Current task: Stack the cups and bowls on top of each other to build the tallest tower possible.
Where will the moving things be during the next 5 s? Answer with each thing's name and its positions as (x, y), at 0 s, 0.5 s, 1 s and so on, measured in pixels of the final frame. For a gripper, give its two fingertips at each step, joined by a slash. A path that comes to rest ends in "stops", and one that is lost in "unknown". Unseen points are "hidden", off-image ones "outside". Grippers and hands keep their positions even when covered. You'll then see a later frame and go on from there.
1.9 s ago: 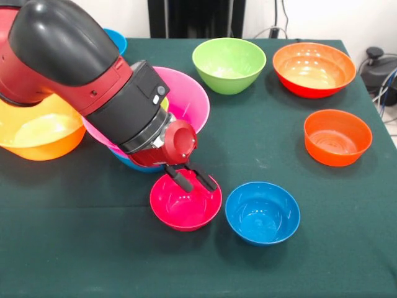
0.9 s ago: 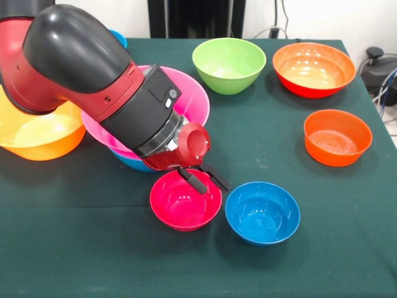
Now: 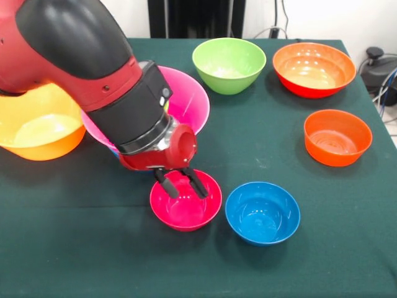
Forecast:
large pink bowl: (146, 112) (146, 112) (146, 112) (146, 112) (146, 112) (146, 112) (149, 110) (152, 108) (155, 104) stops
yellow-green cup: (145, 117) (145, 117) (145, 117) (145, 117) (145, 117) (146, 117) (150, 115) (152, 113) (155, 108) stops
gripper: (202, 196)/(181, 196) (167, 206)/(145, 205) (145, 208)/(124, 205) (145, 199)/(125, 195) (143, 198)/(123, 195) (148, 198)/(130, 195) (165, 201)/(147, 199) (175, 203)/(158, 201) (180, 204)/(162, 202) (175, 204)/(170, 204) (171, 202)/(171, 202)

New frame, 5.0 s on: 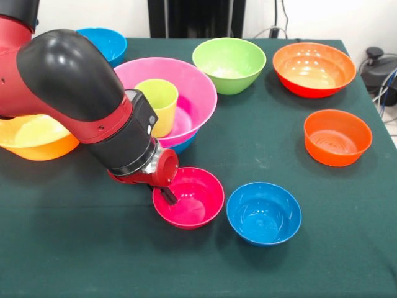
small dark pink bowl: (189, 198) (176, 179) (156, 149) (152, 133) (159, 100) (141, 78) (132, 74) (148, 76) (158, 76) (162, 74) (165, 73)
gripper: (170, 202)/(170, 202) (157, 183)/(157, 183) (131, 153)/(131, 153) (127, 138)/(127, 138) (137, 109)/(137, 109) (117, 82)/(117, 82) (115, 79)/(115, 79) (133, 82)/(133, 82) (142, 81)/(142, 81) (149, 80)/(149, 80) (150, 78)/(150, 78)

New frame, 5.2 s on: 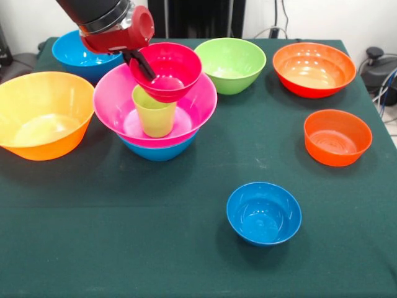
small dark pink bowl: (166, 72) (158, 75) (153, 76) (154, 73) (156, 72) (154, 75) (156, 81) (152, 83) (146, 83) (149, 84) (153, 86)
yellow-green cup: (156, 107) (156, 107) (156, 107) (156, 107) (156, 107) (156, 107) (155, 109) (152, 111) (149, 112) (151, 111) (153, 111)
gripper: (149, 78)/(149, 78) (141, 82)/(141, 82) (135, 83)/(135, 83) (137, 79)/(137, 79) (138, 78)/(138, 78) (137, 79)/(137, 79) (137, 89)/(137, 89) (146, 91)/(135, 92) (150, 91)/(129, 93) (149, 92)/(128, 93) (147, 90)/(126, 91)

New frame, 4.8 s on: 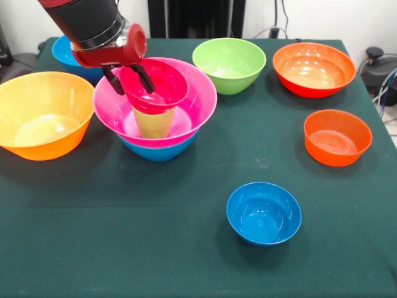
gripper: (149, 91)/(128, 92) (143, 82)/(120, 83) (145, 55)/(119, 56) (148, 39)/(121, 40) (152, 36)/(122, 39) (176, 53)/(144, 58) (178, 61)/(146, 66) (175, 60)/(143, 65) (180, 58)/(146, 66) (183, 55)/(150, 63) (180, 57)/(147, 65)

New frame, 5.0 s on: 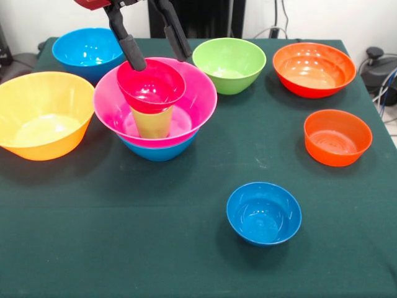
gripper: (180, 58)/(147, 65) (185, 57)/(152, 66) (197, 60)/(163, 71) (226, 75)/(190, 87) (277, 92)/(236, 104) (324, 142)/(278, 150) (312, 158)/(271, 163) (285, 159)/(246, 164) (288, 159)/(249, 163) (286, 150)/(246, 155) (291, 139)/(248, 145)

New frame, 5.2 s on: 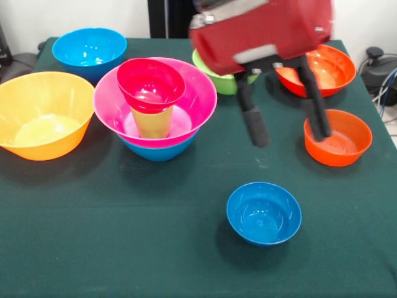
gripper: (315, 137)/(270, 142) (356, 146)/(311, 146) (295, 136)/(260, 132) (292, 130)/(259, 124) (301, 125)/(271, 118) (303, 111)/(277, 104) (304, 85)/(279, 76) (302, 79)/(279, 68) (281, 77)/(261, 64) (255, 71)/(237, 57) (250, 69)/(233, 54)

